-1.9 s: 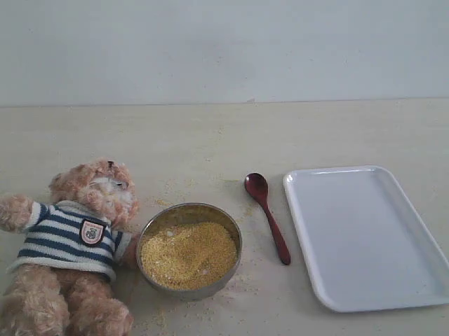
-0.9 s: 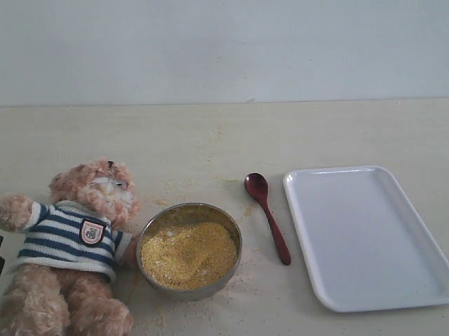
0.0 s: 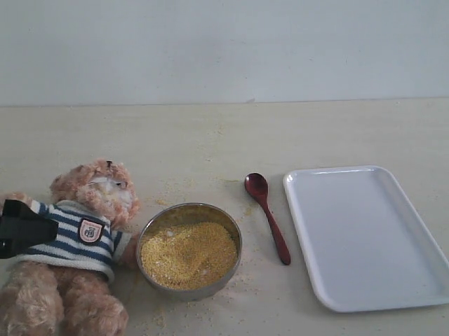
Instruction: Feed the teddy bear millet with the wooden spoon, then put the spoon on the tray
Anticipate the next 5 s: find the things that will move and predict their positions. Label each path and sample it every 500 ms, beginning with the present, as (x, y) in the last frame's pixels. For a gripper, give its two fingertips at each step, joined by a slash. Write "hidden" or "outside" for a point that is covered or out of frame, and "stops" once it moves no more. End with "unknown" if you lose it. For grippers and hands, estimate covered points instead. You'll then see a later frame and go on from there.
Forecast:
teddy bear in striped sweater: (68, 249) (69, 249) (60, 230) (54, 186) (49, 172) (46, 169) (46, 169) (47, 167) (45, 169) (44, 167) (45, 171)
robot's left gripper: outside/(60, 228) (29, 248)/(86, 231) (78, 253)/(100, 242) (50, 206)/(65, 192) (43, 183)/(58, 172) (38, 180)/(54, 168) (38, 179)/(54, 167) (40, 178)/(56, 166) (36, 180)/(53, 168) stops
robot's right gripper: outside outside outside outside outside (278, 241)/(295, 222) (267, 248)/(288, 233) (271, 243)/(282, 236) (289, 184)/(287, 169) (253, 233)/(245, 220) (263, 257)/(259, 242)

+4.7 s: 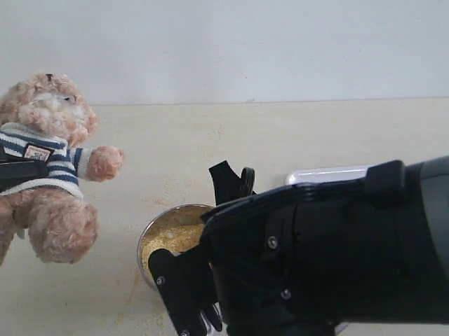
teddy bear in striped sweater: (44, 167) (45, 175) (51, 194) (69, 247) (68, 247) (69, 245) (69, 239) (59, 205) (57, 201) (59, 205) (65, 222)
dark red wooden spoon: hidden hidden (207, 216) (139, 150) (128, 142) (135, 146) (186, 125) (214, 179) (221, 213) (223, 238) (218, 238)
robot's left gripper: (35, 178)/(52, 166) (35, 181)/(52, 169) (42, 196)/(58, 185) (69, 276)/(82, 256) (68, 265)/(80, 244) (70, 265)/(83, 244) (71, 258)/(83, 240) (59, 234)/(72, 215) (61, 221)/(73, 201) (62, 220)/(74, 201) (72, 245)/(83, 225)
robot's right gripper: (257, 246)/(251, 233) (261, 258)/(258, 243) (278, 252)/(280, 238) (166, 170)/(175, 159) (173, 169)/(176, 157) (170, 152)/(168, 138) (194, 146)/(194, 130) (245, 204)/(248, 192) (262, 272)/(265, 258) (256, 282)/(261, 268) (237, 264)/(244, 252)

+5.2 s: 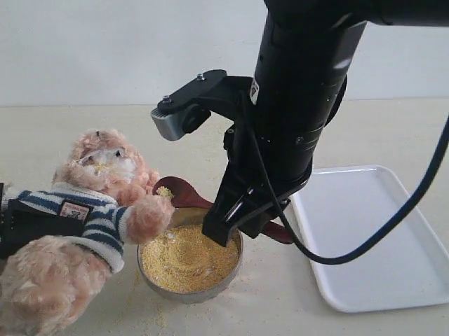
teddy bear in striped sweater: (72, 232) (62, 239) (56, 233) (52, 229) (54, 224) (54, 220) (54, 214) stops
dark red wooden spoon: (220, 211) (168, 148) hidden hidden (153, 131) (245, 49) (251, 126) (224, 218) (218, 237) (225, 232) (219, 208)
robot's left gripper: (82, 251)/(90, 230) (60, 265)/(72, 244) (45, 253)/(57, 233) (47, 251)/(58, 231) (50, 244)/(59, 224) (50, 244)/(59, 224) (50, 237)/(60, 218) (51, 230)/(60, 212) stops
robot's right gripper: (244, 235)/(252, 224) (192, 171)/(202, 162) (136, 184)/(143, 173) (153, 162)/(153, 149) (170, 155)/(172, 142) outside (313, 198)/(316, 183) (246, 218)/(242, 204) (251, 254)/(249, 239) (260, 248)/(262, 234) (265, 243)/(265, 229)

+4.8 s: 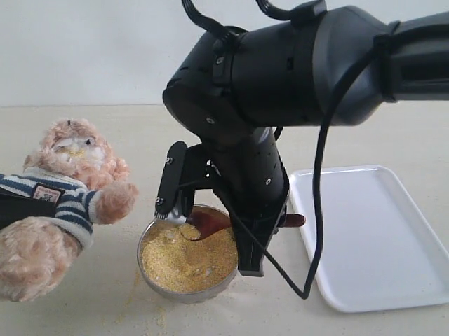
teddy bear in striped sweater: (54, 210) (55, 216) (55, 222) (57, 229) (57, 226) (56, 225) (56, 225) (56, 224) stops
dark red wooden spoon: (236, 223) (194, 186) (152, 150) (127, 154) (122, 159) (117, 146) (116, 139) hidden (228, 123) (301, 151) (349, 183)
robot's left gripper: (52, 231)/(61, 212) (52, 224)/(60, 205) (52, 226)/(60, 207) (55, 252)/(63, 231) (55, 250)/(63, 229) (55, 249)/(64, 228) (55, 249)/(64, 228) (55, 247)/(64, 226) (55, 245)/(63, 224) stops
robot's right gripper: (269, 233)/(270, 220) (257, 248)/(259, 234) (259, 215)/(263, 201) (160, 175)/(167, 164) (160, 182)/(166, 171) (151, 158)/(154, 144) (144, 142)/(145, 128) (161, 163)/(163, 150) (213, 153)/(222, 143) (334, 145)/(345, 142) (356, 203)/(366, 200)

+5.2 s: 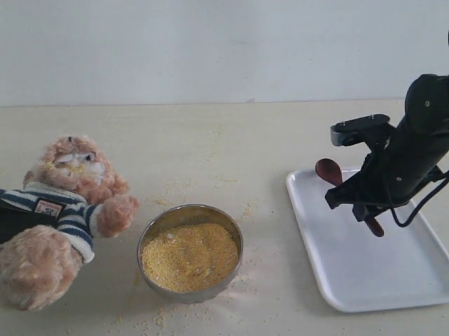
teddy bear in striped sweater: (55, 221) (55, 221) (55, 221) (55, 221) (54, 220) (53, 216) (54, 227) (57, 238) (48, 230) (29, 215) (11, 200)
dark red wooden spoon: (349, 195) (350, 197) (348, 204) (347, 209) stops
robot's left gripper: (52, 246)/(62, 226) (52, 246)/(62, 226) (52, 246)/(62, 226) (52, 245)/(62, 226) (51, 245)/(61, 226) (49, 239)/(59, 219) (46, 236)/(61, 221) (41, 238)/(70, 205) outside/(12, 200) outside outside
robot's right gripper: (355, 217)/(365, 214) (354, 217)/(366, 214) (345, 221)/(377, 214) outside outside outside outside stops

